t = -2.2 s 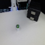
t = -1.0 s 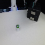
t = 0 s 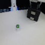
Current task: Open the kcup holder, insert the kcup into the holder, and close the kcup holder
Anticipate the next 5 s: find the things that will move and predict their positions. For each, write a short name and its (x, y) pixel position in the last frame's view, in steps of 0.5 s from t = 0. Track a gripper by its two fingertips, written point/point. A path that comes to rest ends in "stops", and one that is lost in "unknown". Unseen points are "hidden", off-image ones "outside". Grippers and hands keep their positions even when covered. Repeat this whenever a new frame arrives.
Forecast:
black K-cup holder drawer with beige handle: (34, 11) (34, 11) (34, 11) (34, 11) (34, 11) (34, 11) (34, 12) (34, 13) (33, 14) (33, 16) (33, 17)
robot gripper: (31, 8)/(37, 9) (31, 10)/(37, 11) (31, 11)/(36, 13) (30, 13)/(36, 14) (30, 13)/(35, 15) (31, 14)/(35, 15) (31, 14)/(35, 16) (30, 17)/(35, 18) (29, 19)/(34, 21) (28, 21)/(34, 23) (28, 23)/(34, 26)

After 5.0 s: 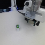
white K-cup with green lid: (18, 28) (18, 28) (18, 28) (18, 28) (18, 28) (18, 28) (18, 28) (18, 28) (18, 27) (19, 24) (23, 15)
robot gripper: (28, 23)/(34, 26) (27, 22)/(34, 26) (25, 19)/(31, 26) (23, 19)/(27, 26) (21, 19)/(23, 26) (19, 22)/(20, 28) (18, 24)/(18, 31) (18, 26)/(18, 31) (18, 26)/(18, 29) (19, 22)/(20, 26) (23, 14)/(24, 17)

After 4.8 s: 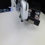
white K-cup with green lid: (21, 19) (26, 10) (29, 8) (32, 8) (33, 9) (33, 10) (33, 12) (33, 12) (33, 14) (33, 14) (33, 15)
robot gripper: (21, 17)/(22, 21) (25, 8)/(27, 11) (28, 6)/(31, 9) (30, 7)/(34, 8) (31, 7)/(35, 9) (32, 9)/(35, 11) (31, 12)/(35, 13) (32, 12)/(35, 13) (31, 13)/(35, 14) (31, 13)/(36, 14) (31, 12)/(38, 14)

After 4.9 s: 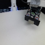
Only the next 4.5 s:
black K-cup holder drawer with beige handle: (33, 17) (33, 17) (33, 17) (33, 17) (33, 16) (33, 16) (33, 15) (34, 13) (34, 12) (34, 11)
robot gripper: (31, 12)/(38, 13) (30, 14)/(37, 16) (29, 17)/(37, 19) (29, 20)/(37, 23) (29, 21)/(37, 23) (30, 21)/(37, 22) (31, 19)/(37, 20) (32, 16)/(38, 16) (33, 13)/(38, 13) (35, 12)/(39, 11)

